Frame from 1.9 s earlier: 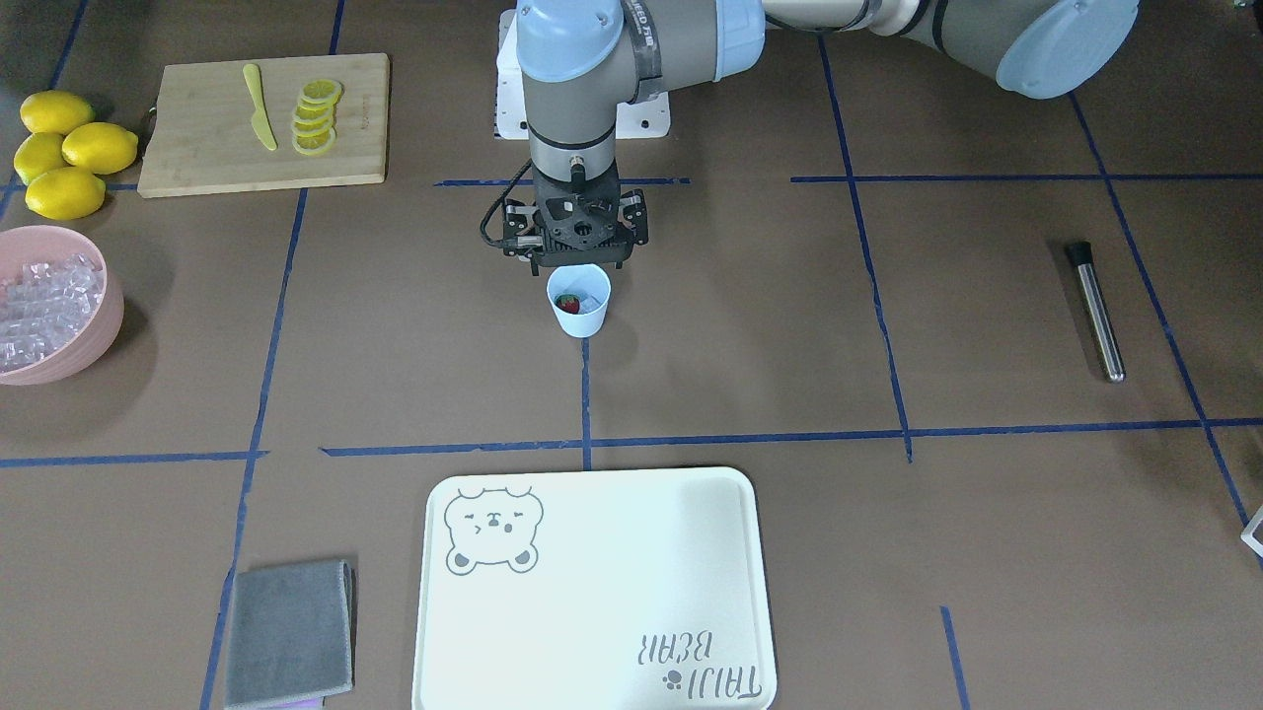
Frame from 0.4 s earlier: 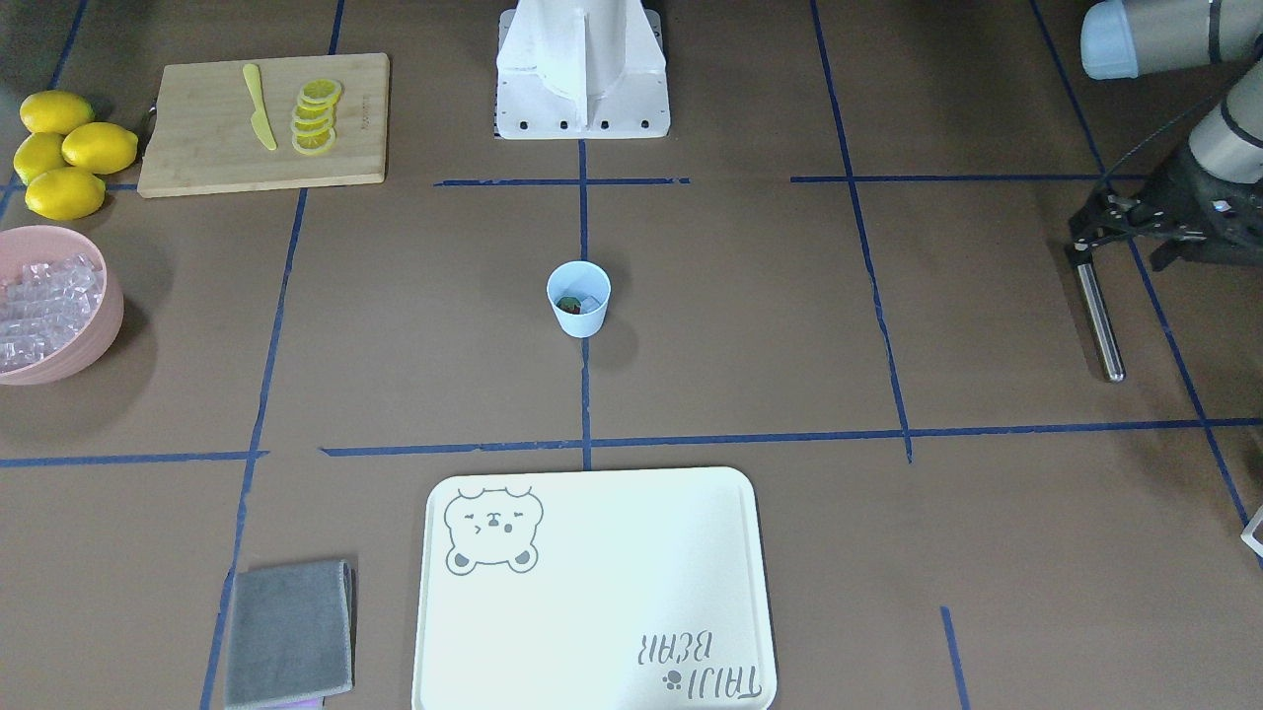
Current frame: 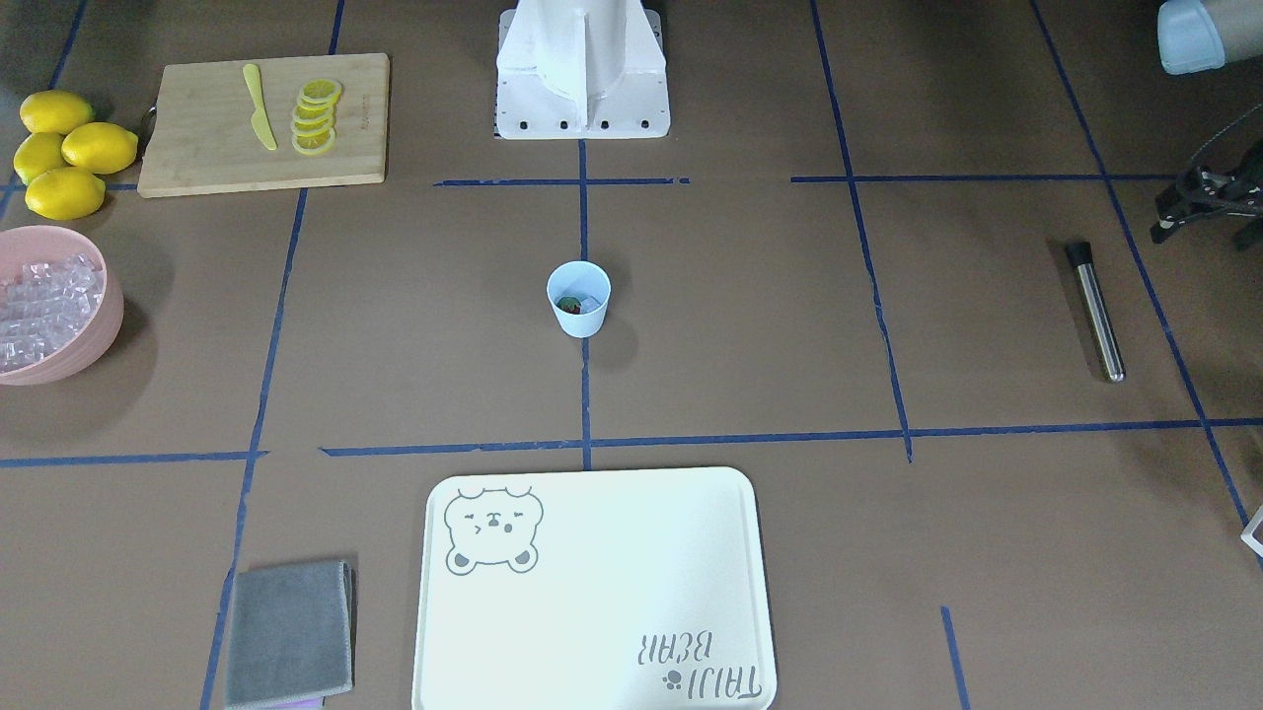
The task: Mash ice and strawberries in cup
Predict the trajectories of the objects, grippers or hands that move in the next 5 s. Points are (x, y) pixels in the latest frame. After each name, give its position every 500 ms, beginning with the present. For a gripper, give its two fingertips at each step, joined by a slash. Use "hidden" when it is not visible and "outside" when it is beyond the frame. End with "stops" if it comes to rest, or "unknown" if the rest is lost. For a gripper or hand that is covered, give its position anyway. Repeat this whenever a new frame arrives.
steel muddler with black tip: (1095, 310) (1095, 310) (1095, 310) (1095, 310) (1095, 310) (1094, 310) (1084, 311) (1027, 305) (903, 289) (779, 273) (693, 249)
robot's left gripper: (1229, 248)/(1153, 241) (1233, 263)/(1163, 261) (1164, 327)/(1101, 327) (1149, 348)/(1087, 349) (1137, 347)/(1076, 348) (1123, 350)/(1078, 349) (1104, 353)/(1085, 353) (1069, 362)/(1049, 355) (927, 365)/(908, 347) (780, 308)/(764, 284) (663, 223)/(650, 200)

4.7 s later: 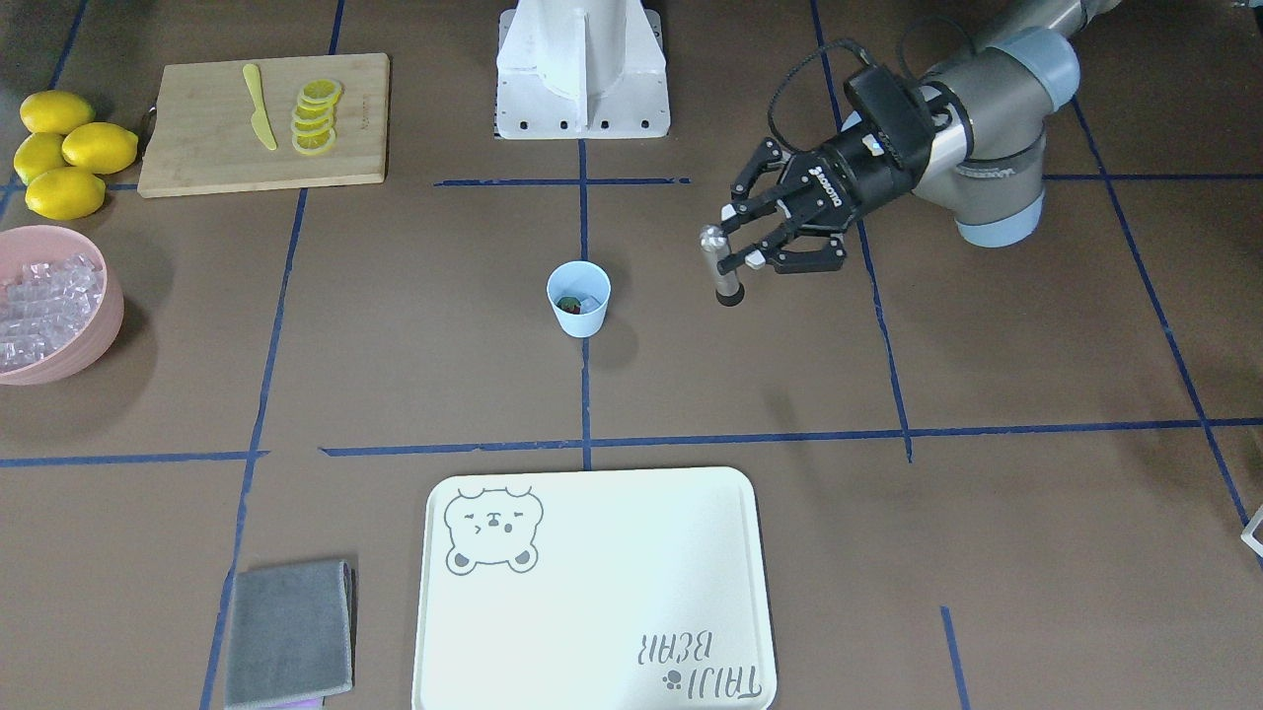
steel muddler with black tip: (722, 266) (668, 235) (613, 204) (566, 182) (562, 208) (565, 220) (572, 237) (567, 236) (556, 228) (564, 238) (582, 257)
robot's left gripper: (717, 272)/(702, 248) (632, 183)/(619, 161) (573, 135)/(562, 117) (553, 160)/(542, 143) (550, 184)/(539, 167) (553, 201)/(541, 184) (559, 221)/(548, 205) (556, 228)/(545, 212) (543, 213)/(532, 197) (532, 191)/(519, 174) (524, 204)/(510, 188)

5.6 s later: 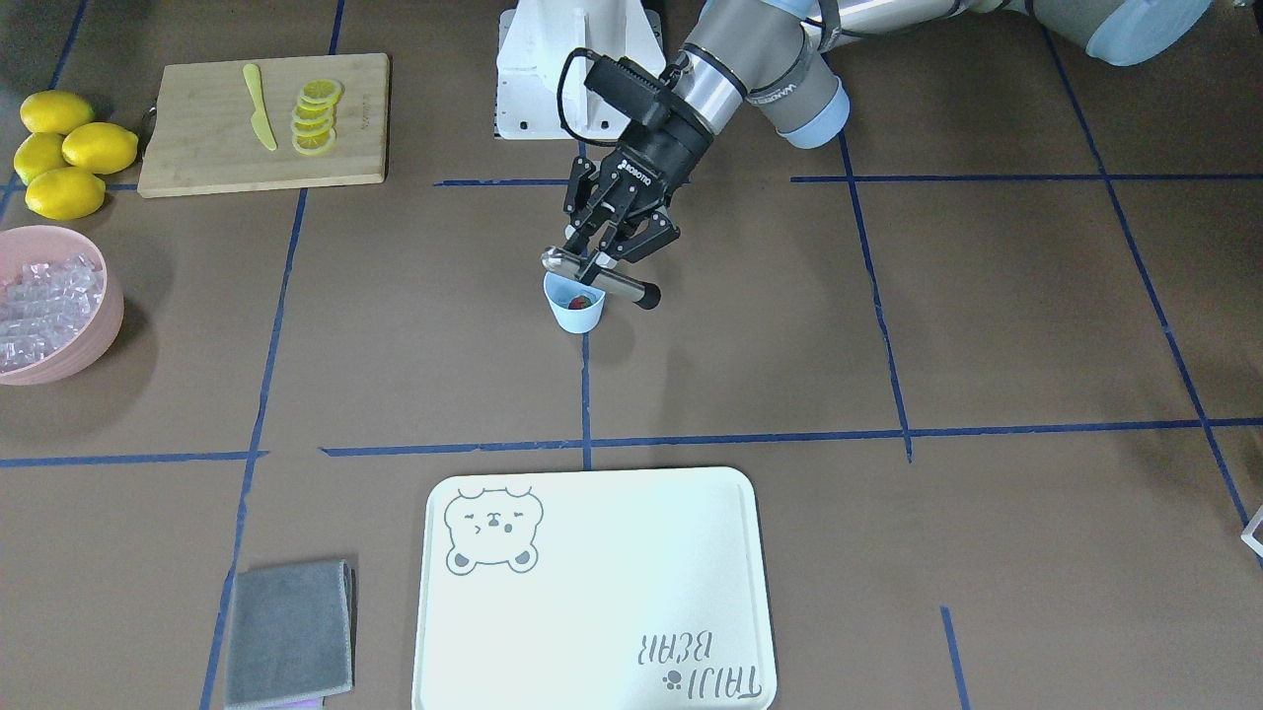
steel muddler with black tip: (602, 280) (705, 304) (828, 322) (1000, 325) (1114, 279) (1122, 284) (1129, 290) (1134, 297) (1126, 303) stops
robot's left gripper: (579, 286)/(562, 271) (664, 338)/(646, 327) (799, 349)/(780, 340) (978, 350)/(952, 342) (1128, 331)/(1098, 329) (1151, 330)/(1126, 330) (1154, 333)/(1131, 334) (1154, 340)/(1132, 342) (1148, 342)/(1122, 344) (1157, 337)/(1088, 338) (1198, 303)/(1128, 297)

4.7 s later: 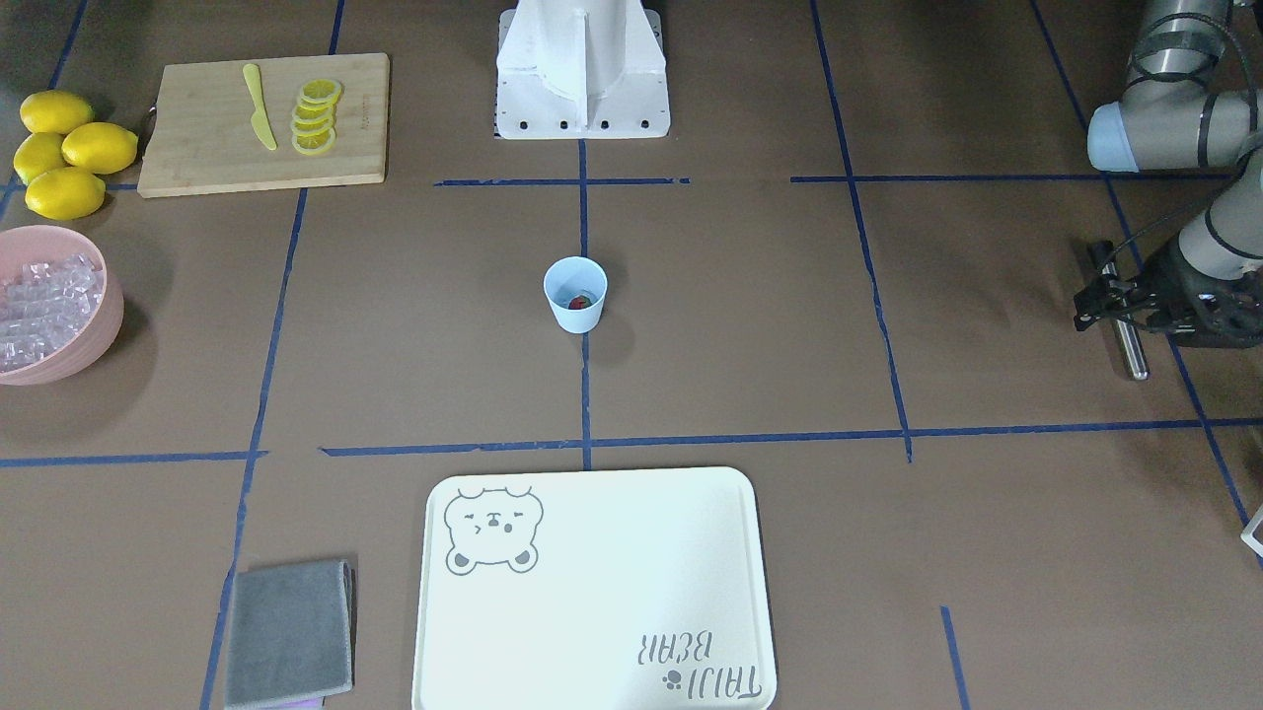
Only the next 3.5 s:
robot's left gripper: (1148, 326)/(1081, 324) outside/(1209, 269) outside outside outside stops

